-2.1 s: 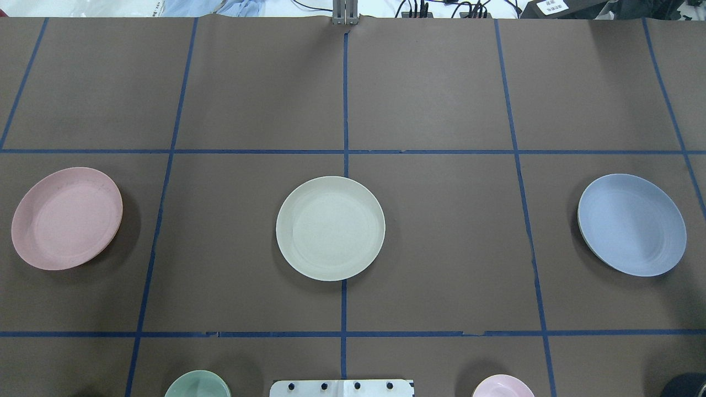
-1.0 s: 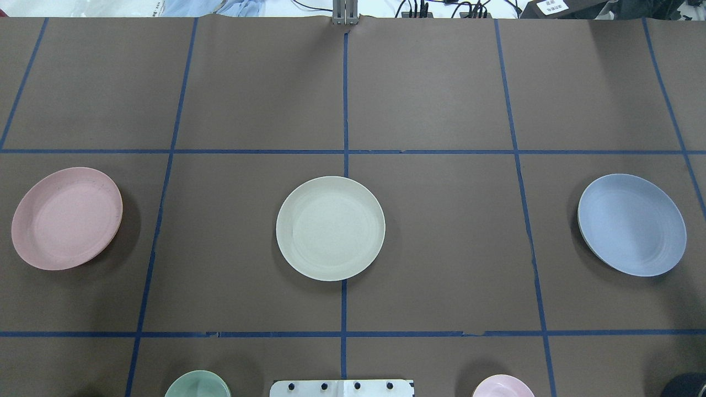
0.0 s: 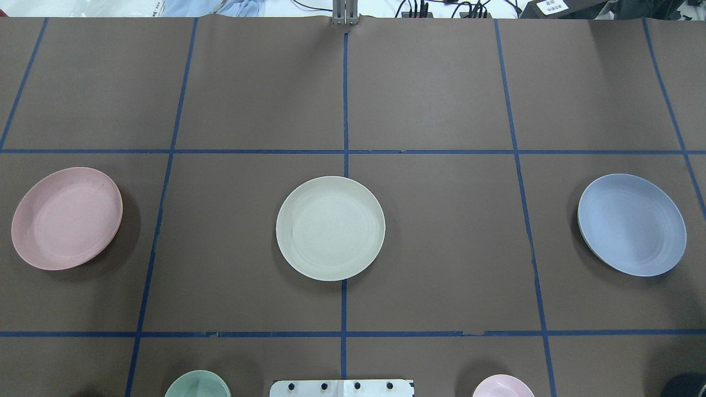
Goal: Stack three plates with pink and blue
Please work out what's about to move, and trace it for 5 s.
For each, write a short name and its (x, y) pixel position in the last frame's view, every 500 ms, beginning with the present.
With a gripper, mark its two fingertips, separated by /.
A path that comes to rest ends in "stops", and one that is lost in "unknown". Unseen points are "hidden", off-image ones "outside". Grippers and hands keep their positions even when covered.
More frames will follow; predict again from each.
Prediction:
pink plate: (67, 218) (67, 218) (67, 218) (68, 219) (74, 219) (99, 207) (140, 189) (246, 196) (327, 207) (332, 226) (332, 228)
robot's left gripper: outside outside/(15, 161) (7, 179)/(42, 190) (22, 195)/(50, 204) (44, 197)/(47, 199) (58, 175)/(60, 176) (114, 134)/(116, 135) (228, 157)/(230, 157) (277, 192)/(279, 193) (282, 207)/(285, 208) (273, 204)/(296, 208)

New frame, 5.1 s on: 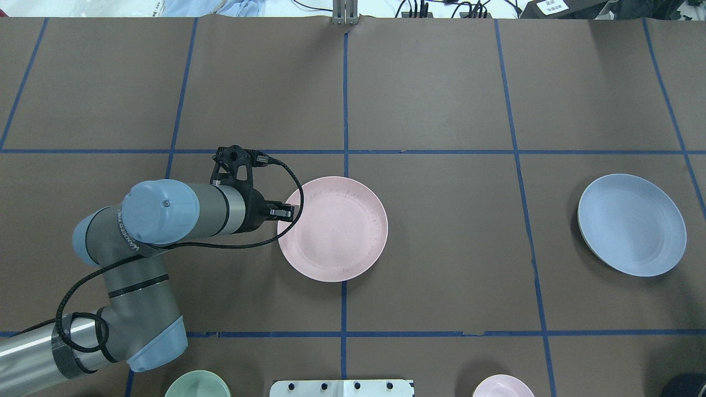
blue plate: (632, 225) (632, 225) (632, 225) (632, 225) (630, 225) (628, 225) (628, 225) (628, 225) (619, 222) (572, 196) (478, 168)
robot's left gripper: (265, 196)/(296, 203) (222, 164)/(257, 180) (214, 163)/(248, 180) (214, 163)/(248, 180) (214, 162)/(248, 179) (214, 163)/(248, 180) (214, 164)/(248, 180) (214, 164)/(248, 181) (214, 164)/(248, 181) (215, 164)/(249, 181) (204, 152)/(238, 169)
robot's right gripper: outside (696, 178)/outside (665, 202)/(703, 200) (663, 216)/(696, 214) (664, 220)/(688, 218) (672, 220)/(678, 220) (669, 220)/(679, 219) (667, 220)/(676, 219) (666, 217)/(668, 217) (633, 196)/(634, 196) (532, 158)/(534, 158)

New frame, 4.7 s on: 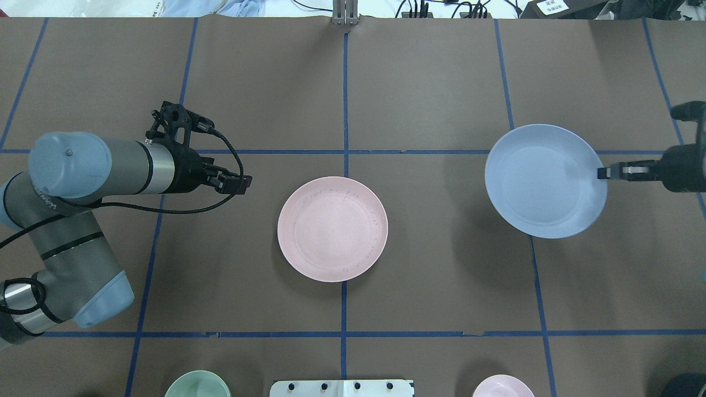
blue plate: (546, 181) (437, 170) (370, 207) (333, 228) stops
robot's left gripper: (214, 163)/(248, 180) (174, 132)/(208, 152) (83, 95)/(116, 123) (74, 94)/(106, 122) (72, 96)/(104, 123) (35, 104)/(69, 130) outside outside outside outside outside
robot's right gripper: (598, 175)/(599, 175) (484, 164)/(486, 164) (407, 201)/(409, 201) (383, 227)/(387, 228) (372, 208)/(404, 210) (431, 151)/(476, 152) (590, 123)/(635, 114) outside outside outside outside

